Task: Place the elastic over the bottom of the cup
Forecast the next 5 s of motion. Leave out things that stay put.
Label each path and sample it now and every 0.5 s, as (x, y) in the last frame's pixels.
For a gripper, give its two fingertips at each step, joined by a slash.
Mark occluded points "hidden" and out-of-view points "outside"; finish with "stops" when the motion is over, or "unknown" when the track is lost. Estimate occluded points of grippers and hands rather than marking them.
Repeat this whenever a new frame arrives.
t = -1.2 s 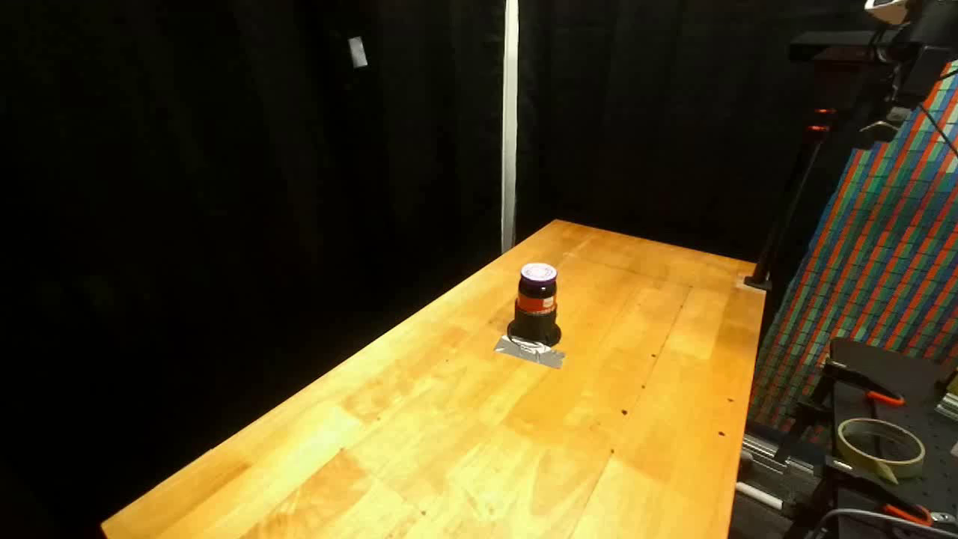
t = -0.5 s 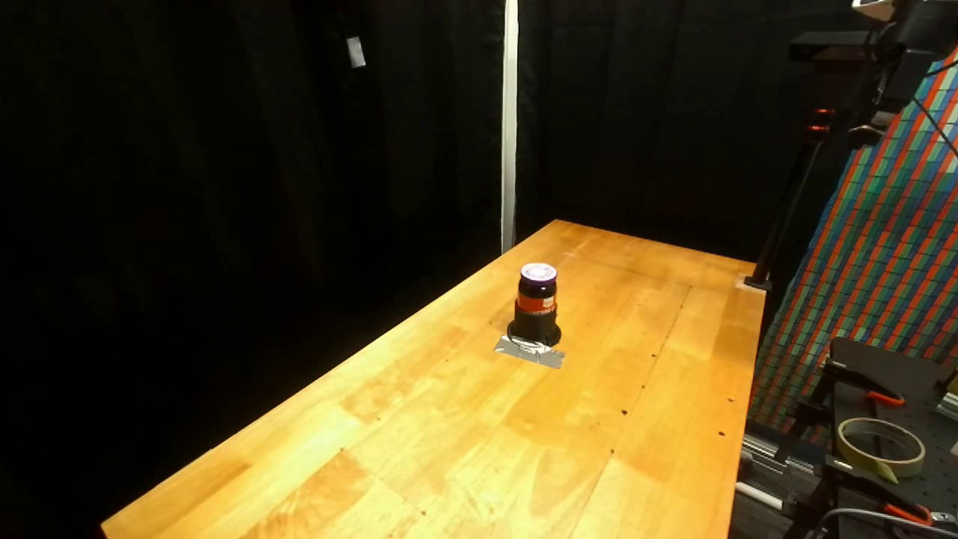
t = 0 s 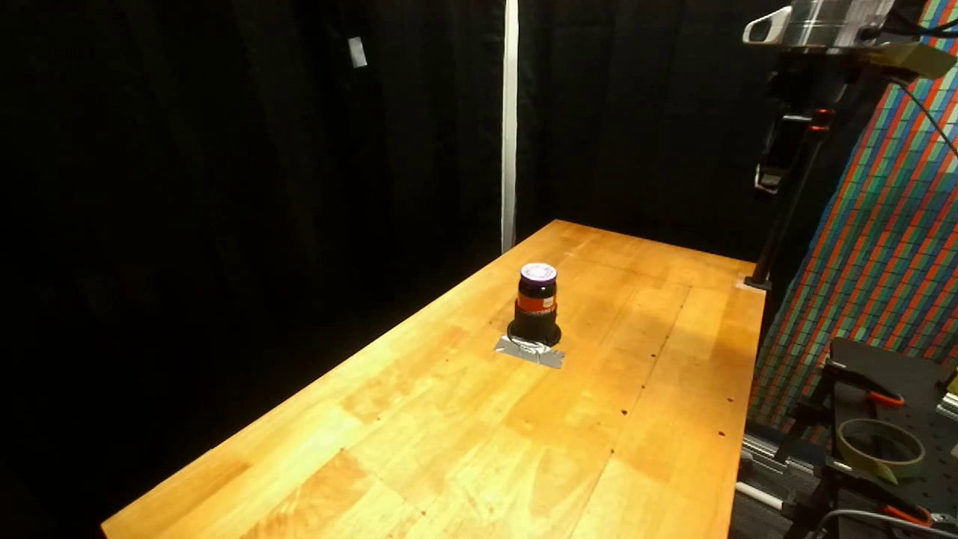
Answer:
thin elastic band: (765, 184) (681, 219) (612, 241) (561, 256) (538, 260) (529, 263) (528, 270) (529, 278) (533, 282) (542, 283) (551, 283)
gripper: (764, 179)/(763, 197) (679, 210)/(673, 232) (619, 229)/(610, 251) (562, 247)/(549, 269) (545, 251)/(530, 273) (535, 253)/(518, 273) (535, 262)/(518, 282) (536, 271)/(519, 292) (540, 276)/(523, 297) (557, 277)/(541, 297) (576, 278)/(561, 297)

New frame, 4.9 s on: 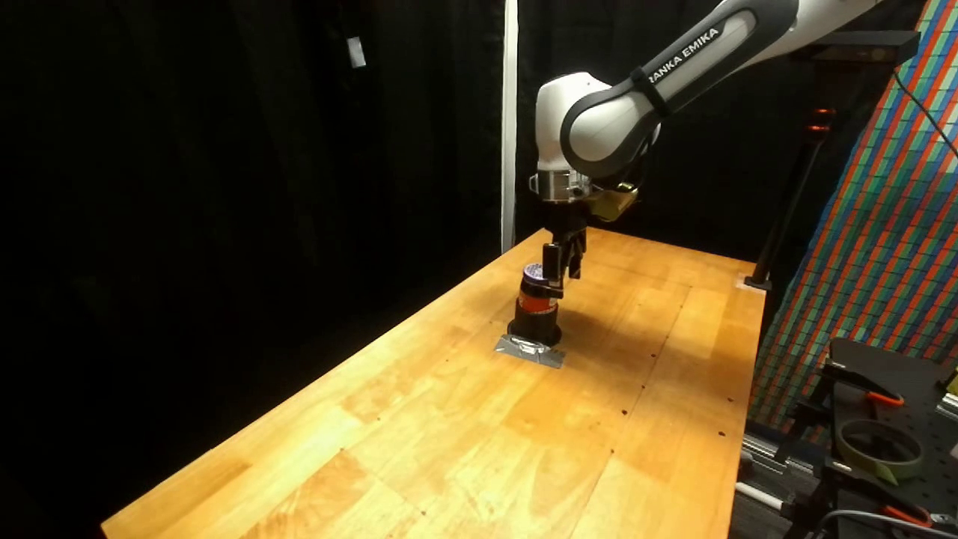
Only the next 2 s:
gripper: (575, 277)/(559, 296) (575, 289)/(567, 301) (574, 290)/(573, 291) (569, 288)/(567, 289) (560, 255)/(558, 256)

